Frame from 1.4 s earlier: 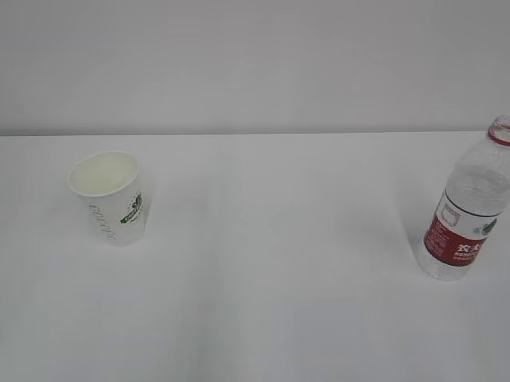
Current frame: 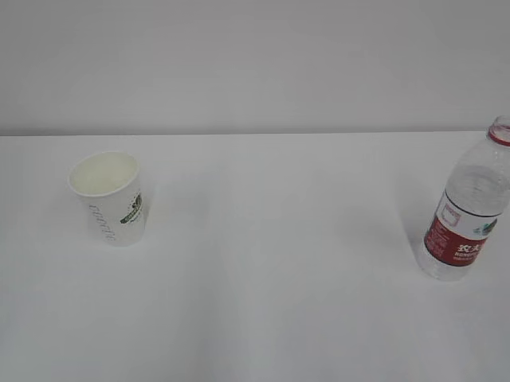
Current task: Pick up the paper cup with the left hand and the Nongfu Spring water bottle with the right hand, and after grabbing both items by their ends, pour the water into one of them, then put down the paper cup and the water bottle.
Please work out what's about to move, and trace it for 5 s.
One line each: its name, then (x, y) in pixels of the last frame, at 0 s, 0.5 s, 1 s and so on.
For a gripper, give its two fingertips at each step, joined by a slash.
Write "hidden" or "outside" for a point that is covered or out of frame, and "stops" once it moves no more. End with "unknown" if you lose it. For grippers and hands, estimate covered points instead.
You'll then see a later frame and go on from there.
left gripper: outside outside outside outside outside outside outside (0, 152)/(2, 165) (0, 154)/(10, 168) (0, 159)/(27, 173) (1, 168)/(44, 181)

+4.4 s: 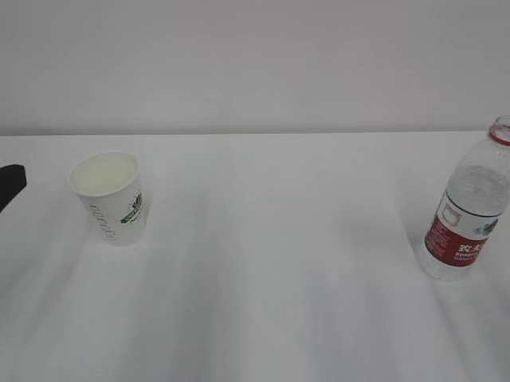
left gripper: (0, 158)/(24, 172) (1, 166)/(41, 180) (8, 174)/(54, 188) (18, 191)/(62, 204) (24, 223)/(67, 238) (47, 243)/(86, 262) (57, 252)/(95, 273) stops
right gripper: outside outside (495, 226)/(508, 220) (465, 230)/(508, 224) (455, 240)/(508, 234) (458, 262)/(508, 257) (452, 257)/(507, 253) (435, 259)/(491, 252) (431, 242)/(489, 235) (426, 229)/(485, 222) (421, 221)/(481, 212)

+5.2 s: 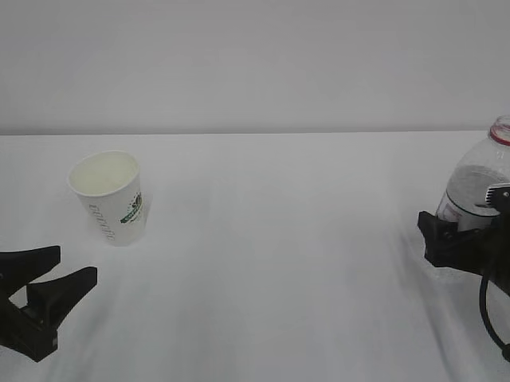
clear water bottle with red label: (468, 205) (471, 203) (471, 201) (471, 200) (473, 200) (482, 203) (493, 205) (507, 205) (508, 212) (508, 202) (507, 202)
left gripper: (59, 253)/(96, 274) (59, 253)/(96, 274) (59, 253)/(96, 274) (59, 253)/(96, 274) (59, 253)/(96, 274) (61, 254)/(98, 276) (61, 254)/(98, 275) (51, 249)/(89, 268) (43, 245)/(84, 261) (40, 234)/(87, 250) (57, 214)/(109, 230)
right gripper: (420, 218)/(481, 209) (426, 216)/(477, 209) (427, 216)/(476, 209) (428, 216)/(476, 209) (431, 215)/(478, 210) (439, 217)/(486, 212) (450, 216)/(496, 211) (474, 206)/(508, 201) (491, 197)/(508, 191) (482, 193)/(508, 187) (481, 193)/(508, 188)

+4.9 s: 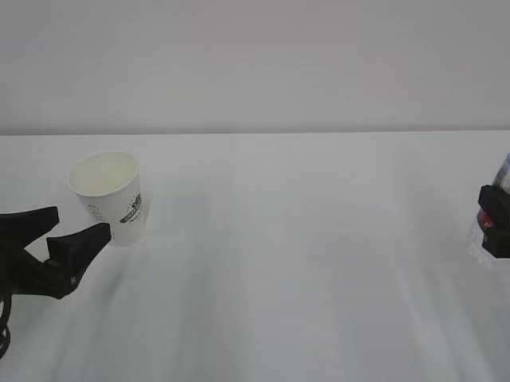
white paper cup: (111, 199) (111, 199) (111, 199) (111, 199) (111, 198) (113, 195) (115, 193) (119, 188) (117, 189) (120, 189) (138, 189)
left gripper: (57, 213)/(109, 230) (60, 215)/(110, 230) (73, 230)/(123, 240) (74, 226)/(125, 234) (79, 220)/(129, 227) (86, 213)/(138, 218) (93, 205)/(145, 209) (96, 196)/(148, 200) (97, 199)/(151, 203) (100, 200)/(150, 202) (115, 198)/(168, 205)
right gripper: (481, 193)/(508, 188) (481, 193)/(508, 188) (481, 193)/(508, 188) (481, 195)/(508, 190) (480, 198)/(508, 193) (478, 203)/(508, 197) (477, 206)/(508, 200) (477, 202)/(508, 197) stops

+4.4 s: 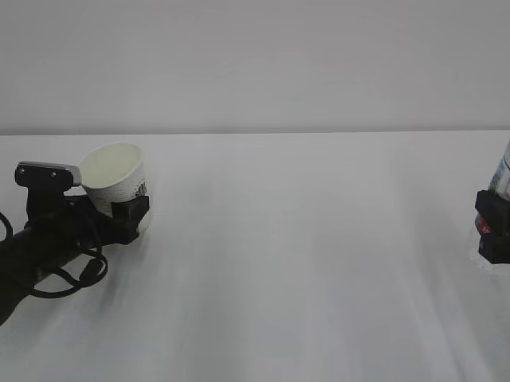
white paper cup: (118, 189) (136, 189) (153, 189) (171, 197) (188, 214) (238, 233) (285, 244) (333, 254) (360, 282) (378, 299) (389, 288)
clear water bottle with red label: (506, 202) (506, 202) (506, 203) (507, 209) (508, 221) (508, 237) (508, 247) (508, 258) hidden hidden hidden
left gripper: (98, 200)/(148, 202) (113, 198)/(166, 205) (129, 196)/(184, 208) (145, 201)/(201, 219) (163, 213)/(216, 240) (216, 229)/(267, 265) (265, 238)/(314, 281) (313, 246)/(361, 298) (342, 270)/(386, 330) (361, 284)/(402, 349) (371, 273)/(411, 335)
right gripper: (478, 198)/(508, 193) (478, 199)/(508, 193) (477, 199)/(508, 194) (483, 199)/(508, 194) (496, 198)/(508, 193) outside outside outside outside outside outside

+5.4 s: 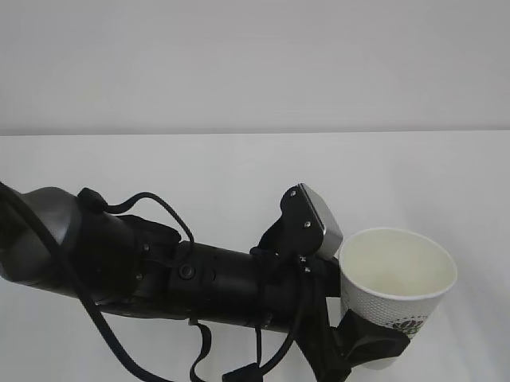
white paper cup: (393, 294) (395, 294) (398, 295) (401, 301) (405, 310) (407, 313) stops
clear water bottle with red label: hidden hidden hidden hidden (507, 126) (507, 124) (508, 117) (504, 138) (499, 169) (495, 184) (493, 190)
left gripper: (373, 279)/(409, 341) (375, 279)/(411, 342) (376, 280)/(413, 343) (380, 286)/(417, 351) (383, 294)/(420, 361) (385, 296)/(421, 364) stops

